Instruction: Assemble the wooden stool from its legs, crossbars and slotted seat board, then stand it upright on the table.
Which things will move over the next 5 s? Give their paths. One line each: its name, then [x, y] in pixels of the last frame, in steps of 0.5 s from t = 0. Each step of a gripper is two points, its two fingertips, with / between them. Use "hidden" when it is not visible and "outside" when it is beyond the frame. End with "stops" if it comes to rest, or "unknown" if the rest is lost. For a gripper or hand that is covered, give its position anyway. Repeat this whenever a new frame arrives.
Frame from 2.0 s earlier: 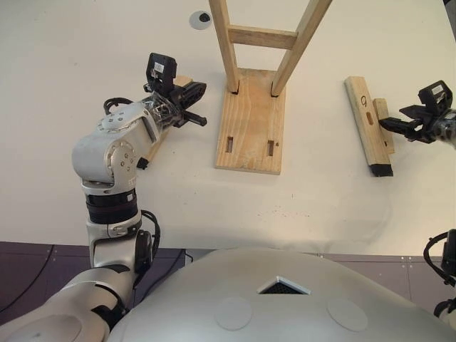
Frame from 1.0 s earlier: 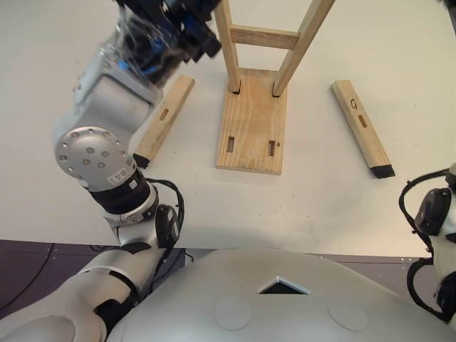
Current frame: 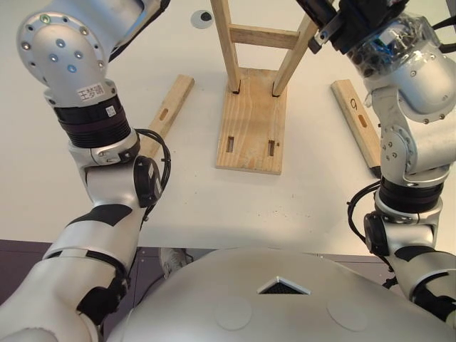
short wooden crossbar: hidden hidden hidden [138, 93] [142, 93] [152, 90] [163, 79] [166, 76] [166, 79] [163, 77] [162, 76]
plain wooden leg: [163, 120] [163, 120] [162, 120] [161, 120] [163, 120] [165, 116] [173, 108] [178, 104] [178, 103] [177, 101] [175, 99]
left gripper: outside outside outside [126, 60]/[118, 58] [128, 59]/[121, 58] [144, 60]/[137, 58] [159, 50]/[151, 48] [167, 67]/[156, 61] [169, 99]/[154, 89] [167, 114]/[153, 103] [166, 127]/[152, 114]
right gripper: [289, 0]/[317, 0] [274, 4]/[306, 0] [255, 11]/[289, 0] outside outside outside outside outside outside outside outside

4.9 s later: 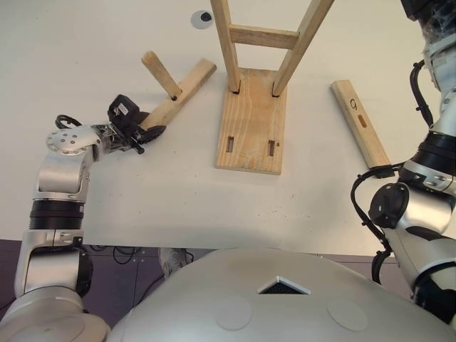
short wooden crossbar: [162, 76] hidden hidden hidden hidden hidden [270, 70] [266, 80] [262, 90] [254, 115] [247, 128]
plain wooden leg: [175, 99] hidden [239, 4] [286, 11] [306, 23] [324, 46] [331, 72] [326, 79] [322, 86] [316, 105] [306, 116]
slotted seat board with two legs: [255, 100] [255, 100] [255, 100] [255, 100] [255, 100] [255, 100] [255, 100] [255, 100] [255, 100] [255, 100] [245, 100]
left gripper: [166, 127]/[152, 114] outside [258, 0]/[232, 0] [278, 54]/[254, 26] [227, 20]/[206, 10] [188, 0]/[171, 0] [177, 4]/[161, 5] [178, 15]/[161, 17] [179, 26]/[162, 30] [177, 41]/[160, 45] [172, 46]/[155, 52]
right gripper: outside outside outside outside outside outside [345, 32]/[352, 14] [337, 46]/[342, 25] [328, 59]/[333, 37] [316, 103]/[318, 71] [304, 127]/[305, 93]

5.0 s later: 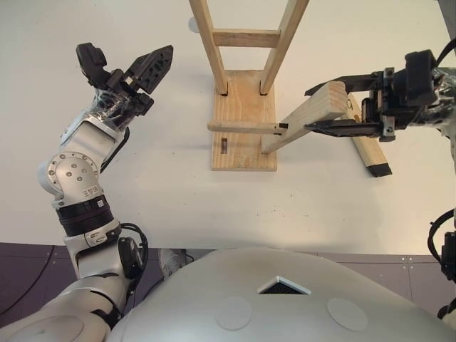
plain wooden leg: [306, 116] [310, 107] stops
wooden leg marked 9: [360, 127] [363, 128] [363, 128] [363, 128] [363, 128] [363, 128] [358, 108] [350, 74] [322, 43] [295, 12] [279, 4]
left gripper: [172, 46]/[155, 52] [169, 43]/[152, 50] [156, 54]/[141, 64] [144, 65]/[129, 79] [134, 71]/[121, 87] [131, 70]/[118, 87] [107, 45]/[94, 64] [70, 5]/[56, 26] outside outside outside
right gripper: [304, 127]/[305, 93] [323, 127]/[335, 80] [338, 130]/[352, 94] [353, 132]/[370, 108] [362, 138]/[380, 121] [359, 148]/[379, 130] [355, 134]/[375, 119] [351, 103]/[370, 94] [321, 62]/[338, 55] [291, 20]/[306, 16] [276, 16]/[289, 4]

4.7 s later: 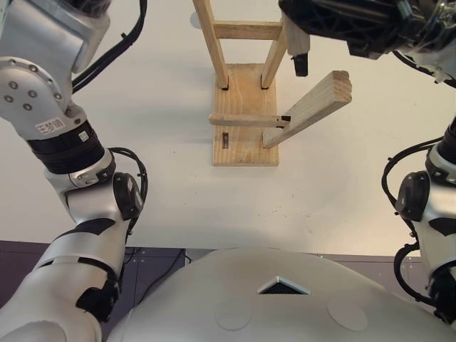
wooden leg marked 9: [284, 0] [276, 7] [268, 13] [249, 16] [225, 39] [200, 63] [175, 86] [176, 93] [179, 99] [188, 103] [198, 104]
left gripper: outside outside outside outside outside outside [170, 48]/[161, 37] [179, 82]/[174, 59] [186, 102]/[183, 74] [199, 111]/[196, 82] [214, 113]/[211, 83]
right gripper: [279, 4]/[294, 0] [274, 24]/[286, 7] [268, 45]/[279, 13] [263, 56]/[264, 14] [278, 71]/[279, 33] [294, 86]/[293, 52] [309, 102]/[308, 72] [305, 107]/[305, 77] [301, 109]/[303, 79] [299, 109]/[301, 79] [290, 112]/[294, 81]

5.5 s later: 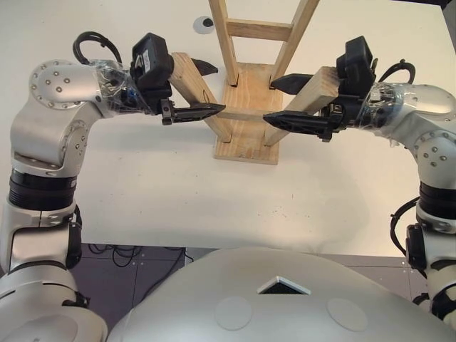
short wooden crossbar: [247, 115] [240, 105] [236, 104] [237, 105] [228, 99] [208, 88] [206, 79] [208, 73] [211, 76] [208, 79] [196, 77]
plain wooden leg: [303, 105] [294, 98] [290, 98] [290, 99] [272, 107] [228, 128] [220, 121] [220, 109] [227, 110] [222, 113] [194, 108]
wooden leg marked 9: [200, 96] [189, 81] [185, 80] [184, 80] [183, 69] [182, 44] [187, 37] [191, 34] [192, 37] [191, 40] [184, 39]
slotted seat board with two legs: [252, 92] [248, 85] [247, 85] [247, 85] [252, 88] [265, 98] [271, 97] [274, 94] [274, 95] [274, 98] [269, 103]
left gripper: [226, 107]/[218, 70] [172, 61]/[154, 24] outside [196, 0]/[175, 0] outside [190, 57]/[178, 50] [176, 66]/[166, 60] [177, 89]/[167, 80] [224, 135]/[212, 115] [231, 143]/[220, 124] [221, 141]/[210, 125]
right gripper: [263, 118]/[271, 84] [289, 72]/[295, 40] outside [246, 21]/[262, 14] outside [222, 128]/[227, 116] outside outside [358, 75]/[378, 43] [311, 127]/[317, 98] [298, 140]/[302, 117]

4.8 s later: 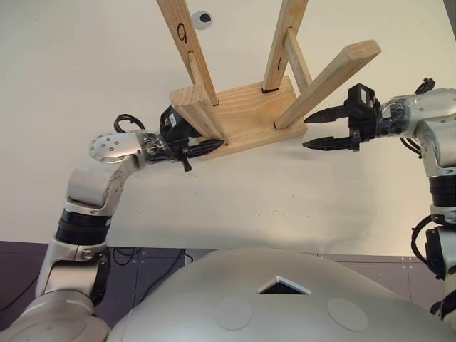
short wooden crossbar: [197, 77] [194, 76] [199, 80] [208, 85] [206, 74] [204, 63] [217, 58] [229, 58] [241, 57] hidden hidden
plain wooden leg: [198, 113] [187, 100] [185, 80] [188, 60] [192, 55] [196, 50] [211, 48] [225, 48] [239, 48] [230, 46] [221, 44]
wooden leg marked 9: [185, 39] [182, 39] [192, 44] [206, 52] [205, 62] [204, 71] [219, 70] [229, 70] [240, 70] [233, 74] [225, 78]
slotted seat board with two legs: [269, 103] [269, 104] [270, 114] [269, 126] [262, 124] [255, 123] [269, 118] [275, 119] [281, 120] [281, 109] [280, 98]
left gripper: [224, 142]/[212, 124] [215, 141]/[206, 126] [209, 139]/[202, 127] [205, 135]/[200, 125] [200, 116]/[194, 115] [196, 98]/[188, 105] [169, 65]/[168, 67] [189, 99]/[185, 88] [209, 132]/[202, 109] [205, 121]/[197, 103] [201, 111]/[192, 96]
right gripper: [302, 145]/[304, 120] [292, 133]/[300, 113] [289, 137]/[300, 120] [289, 143]/[301, 130] [282, 121]/[292, 120] [276, 100]/[282, 109] [314, 86]/[317, 95] [323, 123]/[327, 116] [332, 160]/[338, 137] [337, 143]/[343, 125] [342, 126]/[349, 114]

